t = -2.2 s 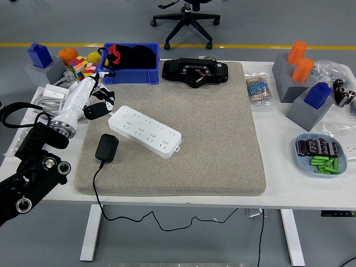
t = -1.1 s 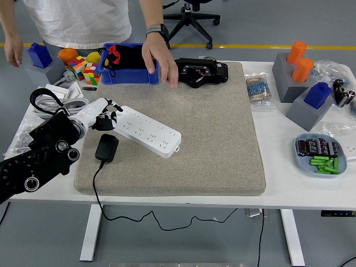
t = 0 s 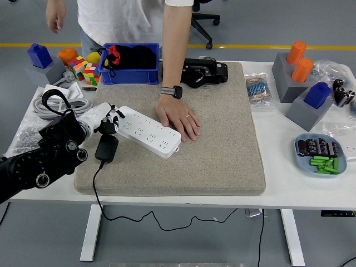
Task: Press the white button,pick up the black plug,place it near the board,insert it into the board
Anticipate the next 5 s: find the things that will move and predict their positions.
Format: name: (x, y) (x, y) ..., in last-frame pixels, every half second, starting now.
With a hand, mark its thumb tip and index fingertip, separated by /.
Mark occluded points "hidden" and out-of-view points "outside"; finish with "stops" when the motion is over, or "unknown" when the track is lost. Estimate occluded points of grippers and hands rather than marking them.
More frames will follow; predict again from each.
black plug adapter: (107, 148) (107, 148) (107, 148) (107, 148) (107, 148) (107, 148) (107, 148) (107, 148) (106, 148) (105, 146) (106, 139)
white robot hand: (116, 118)/(124, 117) (117, 110)/(126, 109) (118, 88)/(127, 84) (121, 110)/(109, 89) (123, 140)/(99, 117) (126, 150)/(102, 129) (128, 155)/(105, 129) (123, 159)/(103, 129) (118, 159)/(102, 132) (116, 155)/(103, 133) (117, 147)/(106, 125)
human hand on the left: (60, 29)/(57, 33) (65, 35)/(60, 39) (78, 57)/(62, 61) (85, 62)/(72, 67) (87, 63)/(75, 68) stops

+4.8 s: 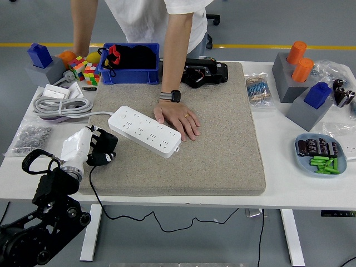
black plug adapter: (105, 145) (108, 129) (119, 122) (126, 121) (125, 125) (122, 125) stops
white robot hand: (116, 154)/(105, 132) (118, 137)/(108, 115) (128, 131)/(118, 108) (134, 130)/(125, 107) (133, 132)/(125, 110) (130, 132)/(121, 110) (129, 134)/(120, 111) (129, 134)/(120, 112) (133, 136)/(123, 110) (145, 137)/(126, 102) (148, 125)/(127, 94)

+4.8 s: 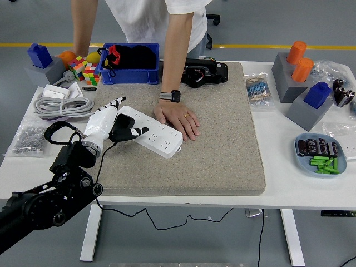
white robot hand: (149, 129)/(126, 98) (147, 119)/(127, 89) (141, 137)/(126, 108) (138, 144)/(121, 116) (140, 145)/(124, 117) (145, 142)/(130, 115) (147, 143)/(132, 116) (144, 137)/(121, 113) (128, 121)/(117, 94) (114, 105)/(97, 82) (97, 96)/(76, 76)
human hand on the left: (87, 63)/(75, 68) (87, 63)/(75, 68) (87, 63)/(75, 68) (87, 63)/(75, 68) (87, 63)/(75, 68) (87, 63)/(75, 68) (87, 63)/(75, 68) (85, 63)/(73, 68) (50, 35)/(56, 45) (44, 21)/(51, 20) outside
human hand with watch on the right: (163, 122)/(186, 140) (163, 122)/(186, 140) (163, 122)/(186, 140) (163, 122)/(186, 140) (163, 122)/(186, 140) (163, 122)/(186, 140) (163, 122)/(186, 140) (161, 122)/(184, 140) (166, 69)/(174, 87) outside outside

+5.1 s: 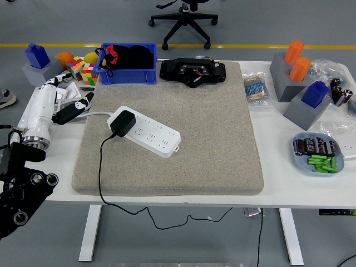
white robot hand: (93, 94)/(72, 75) (87, 101)/(65, 83) (81, 106)/(60, 91) (81, 109)/(60, 94) (83, 111)/(62, 97) (85, 112)/(65, 98) (85, 111)/(66, 98) (85, 111)/(66, 97) (85, 110)/(65, 97) stops

